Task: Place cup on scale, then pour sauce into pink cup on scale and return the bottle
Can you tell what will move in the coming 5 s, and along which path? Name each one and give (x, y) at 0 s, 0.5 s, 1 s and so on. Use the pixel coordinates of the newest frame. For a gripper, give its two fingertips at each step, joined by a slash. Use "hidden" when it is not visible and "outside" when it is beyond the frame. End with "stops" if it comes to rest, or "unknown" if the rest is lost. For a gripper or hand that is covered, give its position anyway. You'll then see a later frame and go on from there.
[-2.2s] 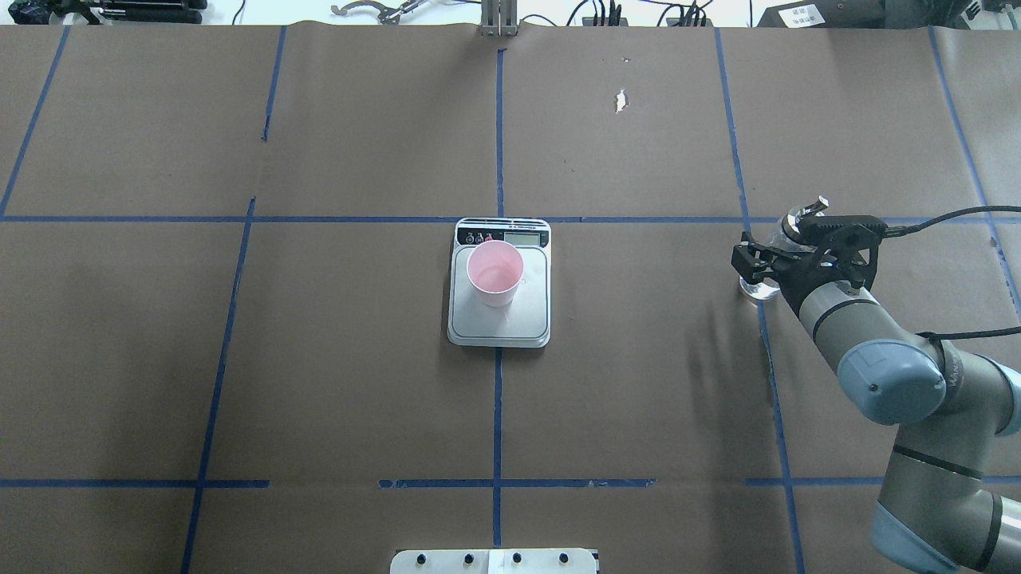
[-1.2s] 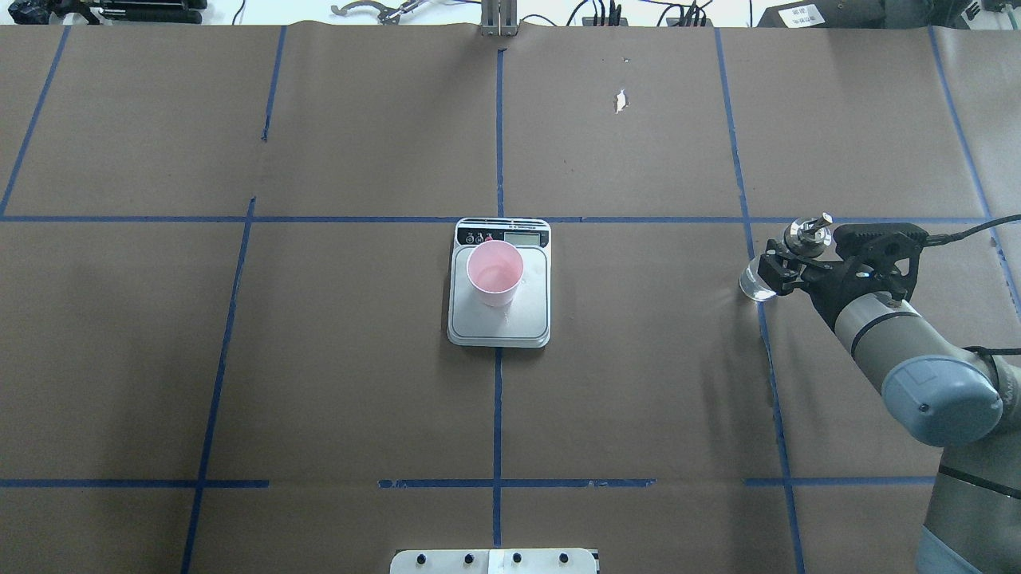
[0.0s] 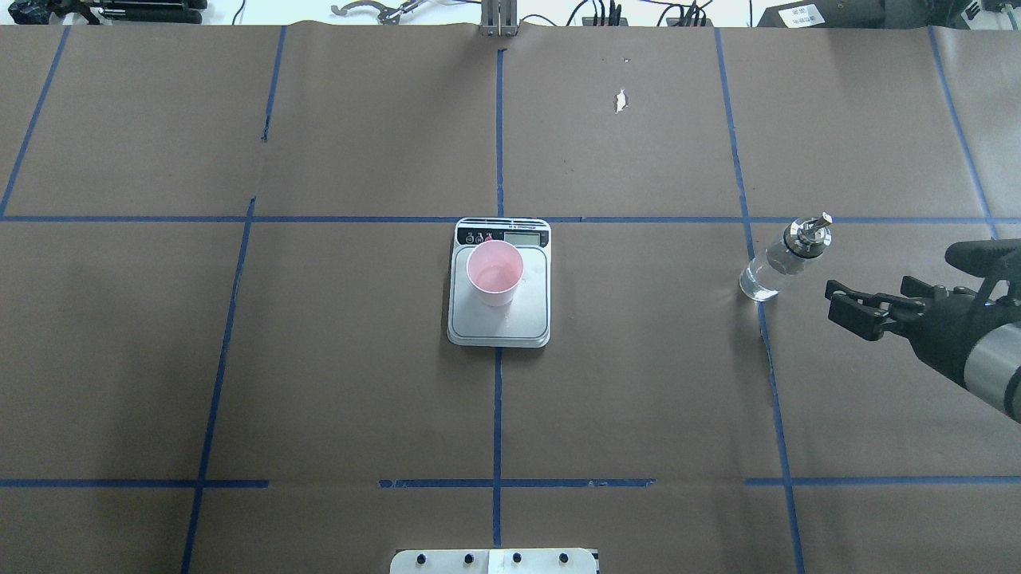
robot's right gripper: (826, 286)/(895, 282) (913, 237)/(979, 243) outside outside outside outside outside outside outside outside outside

